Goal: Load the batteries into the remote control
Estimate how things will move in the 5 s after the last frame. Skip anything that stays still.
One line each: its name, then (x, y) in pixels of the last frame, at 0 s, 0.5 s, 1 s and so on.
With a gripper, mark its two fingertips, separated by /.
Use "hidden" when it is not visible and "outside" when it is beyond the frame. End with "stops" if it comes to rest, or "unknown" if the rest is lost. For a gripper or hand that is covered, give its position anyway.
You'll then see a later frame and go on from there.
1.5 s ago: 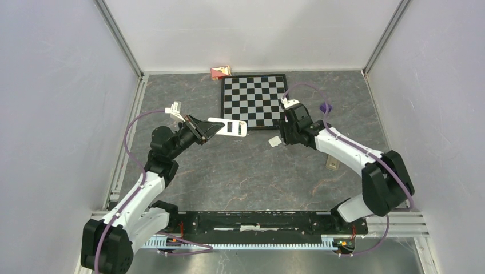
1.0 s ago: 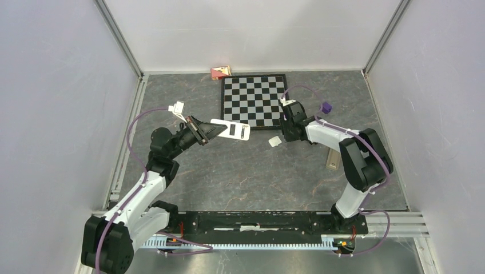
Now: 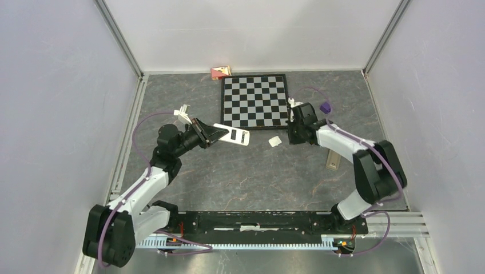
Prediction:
white remote control: (231, 134) (231, 135) (231, 137) (230, 138) (230, 138) (231, 138) (231, 139) (231, 139) (232, 139) (239, 144) (242, 145)
small battery: hidden hidden hidden (309, 140) (308, 141) (304, 147) (300, 153) (297, 158) (295, 160) (277, 159) (262, 155)
robot's left gripper: (227, 131)/(228, 130) (227, 134)/(228, 132) (227, 135)/(228, 134) (227, 135)/(228, 134) (227, 135)/(228, 134) (227, 135)/(228, 134) (227, 136)/(228, 135) (227, 137)/(229, 135) (228, 136)/(229, 135) (236, 142)/(237, 141) (239, 142)/(240, 140)
robot's right gripper: (290, 141)/(290, 141) (287, 142)/(298, 139) (288, 133)/(297, 127) (288, 132)/(290, 129) (292, 133)/(293, 133) (294, 140)/(294, 140) (293, 157)/(298, 155) (294, 157)/(298, 155) (295, 157)/(296, 157) (276, 161)/(277, 161) (256, 149)/(256, 149)

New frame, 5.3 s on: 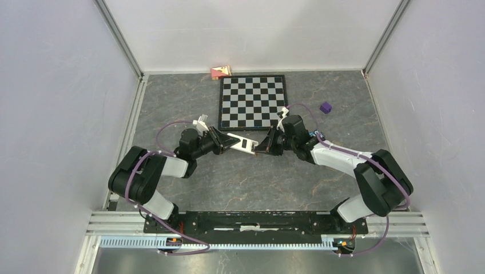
white remote control: (242, 144) (242, 144) (243, 145) (246, 149) (249, 155) (248, 157) stops
small battery: (256, 152) (255, 151) (255, 151) (257, 155) (258, 162) (256, 166) stops
robot's left gripper: (239, 141)/(240, 140) (239, 142)/(240, 140) (239, 142)/(240, 141) (244, 142)/(245, 140) (246, 152)/(247, 151) stops
robot's right gripper: (256, 150)/(256, 150) (254, 148)/(256, 149) (253, 146)/(257, 148) (252, 142)/(268, 144) (257, 164)/(265, 152) (258, 175)/(263, 163) (253, 175)/(258, 165) (252, 174)/(256, 167) stops

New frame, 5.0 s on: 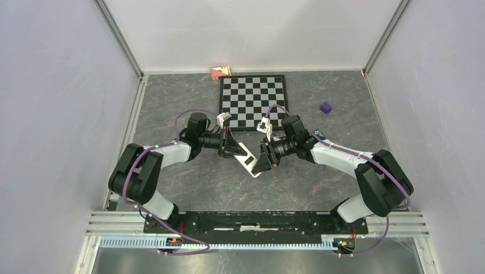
white remote control: (248, 160) (248, 159) (243, 150) (236, 153) (240, 160) (237, 163) stops
white battery cover: (275, 141) (275, 141) (275, 141) (275, 141) (275, 141) (275, 141) (275, 141) (275, 141) (278, 146) (276, 145) (267, 124)
small battery: (256, 170) (256, 170) (253, 158) (248, 158) (252, 163) stops
robot's left gripper: (246, 155)/(247, 154) (245, 155)/(246, 154) (240, 146)/(241, 146) (232, 150)/(233, 149) (232, 161)/(238, 155) (217, 169)/(228, 156) (202, 168)/(216, 155) (193, 160)/(210, 149) (195, 156)/(211, 146) (216, 147)/(231, 142) (238, 139)/(243, 128)
robot's right gripper: (252, 171)/(254, 168) (255, 164)/(259, 157) (268, 142)/(277, 139) (271, 140)/(282, 140) (269, 143)/(280, 144) (264, 134)/(277, 137) (270, 137)/(277, 139) (273, 137)/(274, 137) (274, 139)/(274, 139) (275, 145)/(275, 145) (266, 122)/(266, 122)

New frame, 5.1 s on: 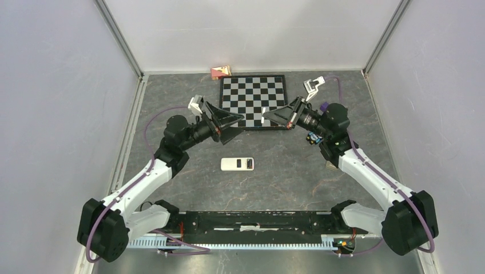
white battery cover: (264, 115) (260, 112) (257, 111) (253, 110) (249, 114) (246, 122) (246, 126) (248, 137) (251, 157) (252, 165) (250, 162)
robot's left gripper: (242, 129)/(244, 117) (257, 117)/(249, 99) (259, 113)/(250, 97) (255, 107)/(251, 101) (254, 106)/(254, 106) (250, 118)/(250, 118) (249, 119)/(249, 119) (241, 132)/(247, 122) (215, 162)/(224, 155) (210, 174)/(221, 165) (211, 173)/(222, 165)
robot's right gripper: (264, 114)/(264, 114) (263, 109)/(263, 109) (260, 108)/(260, 108) (258, 109)/(258, 109) (263, 108)/(252, 113) (248, 119)/(251, 119) (247, 128)/(247, 128) (249, 136)/(249, 137) (253, 169)/(254, 169) (251, 167)/(252, 167) (250, 165)/(250, 165)

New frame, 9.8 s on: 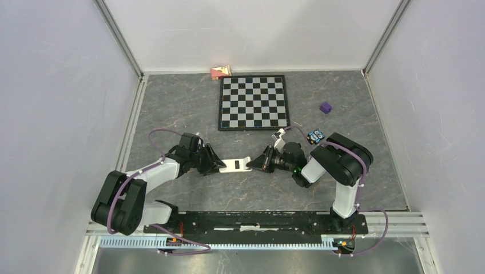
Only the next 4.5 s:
robot's left gripper: (219, 170)/(225, 165) (219, 170)/(226, 165) (219, 170)/(226, 165) (219, 170)/(226, 165) (218, 170)/(225, 165) (218, 170)/(225, 165) (220, 170)/(224, 167) (221, 170)/(225, 168) (223, 173)/(226, 170) (226, 177)/(228, 175)
robot's right gripper: (247, 165)/(247, 165) (246, 164)/(248, 165) (246, 164)/(249, 165) (247, 164)/(251, 165) (250, 161)/(256, 163) (250, 160)/(255, 160) (249, 163)/(251, 163) (248, 163)/(251, 163) (246, 159)/(249, 159) (245, 154)/(247, 154)

